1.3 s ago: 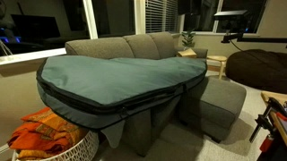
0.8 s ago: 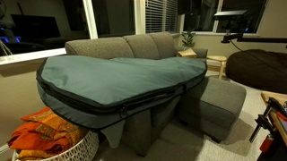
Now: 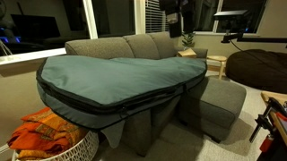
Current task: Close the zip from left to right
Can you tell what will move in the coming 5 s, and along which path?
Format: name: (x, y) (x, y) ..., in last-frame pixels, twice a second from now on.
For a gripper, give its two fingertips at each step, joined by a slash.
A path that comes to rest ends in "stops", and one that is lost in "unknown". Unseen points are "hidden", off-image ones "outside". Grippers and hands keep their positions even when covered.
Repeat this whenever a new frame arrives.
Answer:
black two-finger gripper: (175, 37)/(188, 33) (161, 62)/(177, 55) (146, 88)/(165, 77) (133, 110)/(155, 97) (128, 124)/(150, 109) (125, 122)/(146, 108) (123, 117)/(142, 105) (120, 114)/(139, 103) (120, 113)/(138, 103) (120, 116)/(139, 105) (116, 119)/(136, 108)

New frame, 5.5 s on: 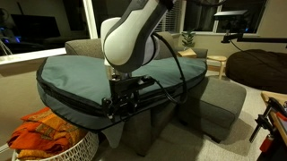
black two-finger gripper: (115, 123)/(134, 113) (115, 123)/(134, 113) (114, 123)/(134, 113) (114, 121)/(134, 111) (114, 120)/(134, 110) (116, 121)/(137, 111) (118, 122)/(139, 112) (119, 123)/(140, 113) (117, 126)/(138, 116) (114, 130)/(135, 120) (114, 132)/(135, 122)

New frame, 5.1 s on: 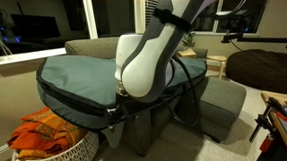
black zipper pull: hidden hidden hidden hidden hidden (126, 114) (126, 114) (128, 112) (132, 110) (137, 109) (140, 107)
black two-finger gripper: (114, 132)/(135, 123) (117, 137)/(137, 127) (116, 126)/(136, 117) (116, 125)/(135, 116) (119, 123)/(133, 116) (125, 120)/(127, 118) (126, 119)/(127, 118) (128, 118)/(130, 116) (131, 116)/(133, 114) (136, 113)/(138, 112) (139, 112)/(141, 110)

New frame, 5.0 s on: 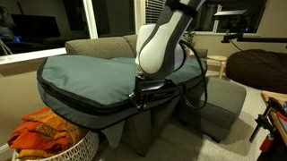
black zipper pull: (140, 107) (147, 105) (148, 104) (154, 102) (158, 101) (161, 100) (168, 97) (175, 95) (176, 94) stops
black two-finger gripper: (139, 112)/(141, 110) (147, 109)/(149, 108) (148, 108)/(150, 107) (153, 106)/(155, 105) (158, 105)/(160, 103) (161, 104)/(163, 102) (167, 101)/(169, 100) (174, 98)/(176, 97) (175, 97)/(180, 95) (175, 97)/(184, 93) (174, 97)/(186, 92)

